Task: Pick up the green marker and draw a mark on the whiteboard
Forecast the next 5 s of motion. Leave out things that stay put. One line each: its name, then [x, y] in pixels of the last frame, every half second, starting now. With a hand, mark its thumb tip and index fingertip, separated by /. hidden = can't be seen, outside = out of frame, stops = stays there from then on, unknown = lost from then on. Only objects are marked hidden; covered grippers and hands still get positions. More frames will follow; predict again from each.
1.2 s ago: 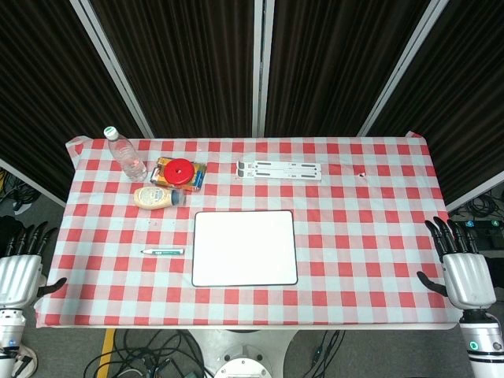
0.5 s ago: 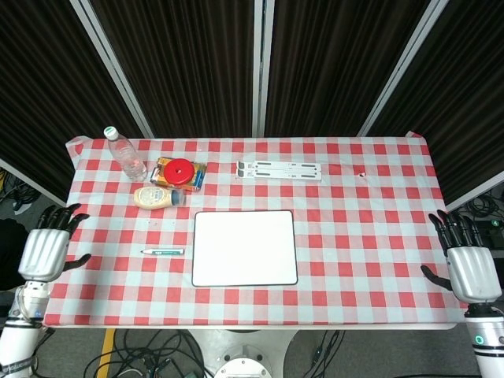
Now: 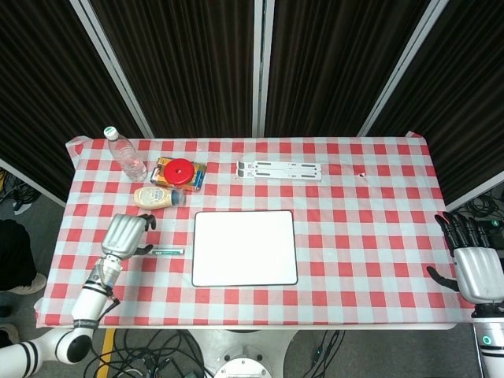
green marker: [163, 252] [163, 252] [163, 252] [163, 252] [165, 250] [192, 247] [224, 242] [228, 237] [235, 240] [259, 245] [256, 232]
left robot hand: [152, 246]/[154, 228] [169, 258]/[171, 243] [168, 258]/[171, 244] [169, 257]/[171, 245] [172, 255]/[174, 243] [199, 251]/[200, 240] [230, 246]/[232, 235] [234, 240]/[236, 231] [242, 243]/[244, 233] [264, 249]/[267, 239] [262, 235]/[263, 226]
right robot hand: [428, 268]/[436, 215] [427, 270]/[434, 218] [428, 270]/[436, 218] [430, 270]/[439, 219] [432, 272]/[442, 221] [431, 271]/[440, 220] [427, 271]/[434, 220] [426, 272]/[434, 221] [426, 273]/[434, 222] [433, 274]/[443, 223] [434, 274]/[445, 222]

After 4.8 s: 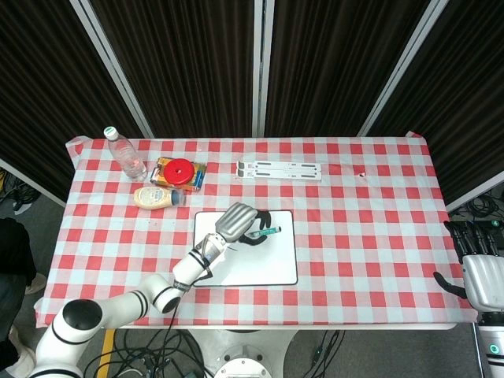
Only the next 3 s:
green marker: [260, 233] [250, 232] [249, 238] [228, 246] [199, 230] [164, 222] [158, 226]
left robot hand: [266, 236]/[268, 227] [257, 234]/[257, 224] [255, 240]/[256, 231] [233, 248]/[233, 238] [205, 233]/[205, 223] [172, 231]/[174, 206] [167, 242]/[170, 195]
right robot hand: [435, 273]/[445, 222] [434, 274]/[444, 223] [434, 274]/[443, 224] [417, 269]/[423, 220] [421, 268]/[429, 218] [428, 268]/[438, 217] [436, 268]/[447, 217]

